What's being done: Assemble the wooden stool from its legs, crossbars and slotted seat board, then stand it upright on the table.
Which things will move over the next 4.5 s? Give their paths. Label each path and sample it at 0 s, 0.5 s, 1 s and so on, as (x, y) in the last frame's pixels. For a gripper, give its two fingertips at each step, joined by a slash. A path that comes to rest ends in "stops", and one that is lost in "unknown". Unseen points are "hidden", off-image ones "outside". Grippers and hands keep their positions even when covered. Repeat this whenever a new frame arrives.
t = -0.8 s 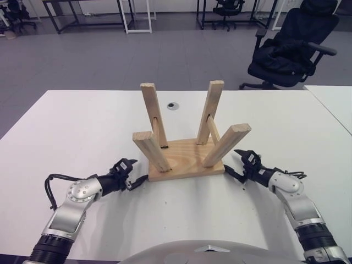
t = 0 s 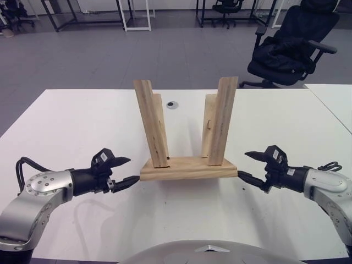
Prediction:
wooden stool: (188, 140) (189, 152) (189, 153) (189, 152) (192, 152) (194, 161) (193, 165) (187, 159) stops
left gripper: (140, 177)/(131, 160) (136, 174)/(127, 155) (144, 182)/(138, 162) (150, 184)/(147, 167) (151, 168)/(148, 160) (149, 149)/(146, 150) (144, 132)/(142, 140) (114, 109)/(116, 118) (100, 108)/(87, 111) (106, 117)/(80, 117)
right gripper: (237, 172)/(245, 153) (238, 179)/(246, 157) (228, 184)/(233, 164) (222, 186)/(226, 169) (228, 175)/(234, 166) (239, 162)/(245, 161) (245, 145)/(250, 152) (259, 109)/(259, 121) (264, 104)/(277, 110) (256, 116)/(277, 116)

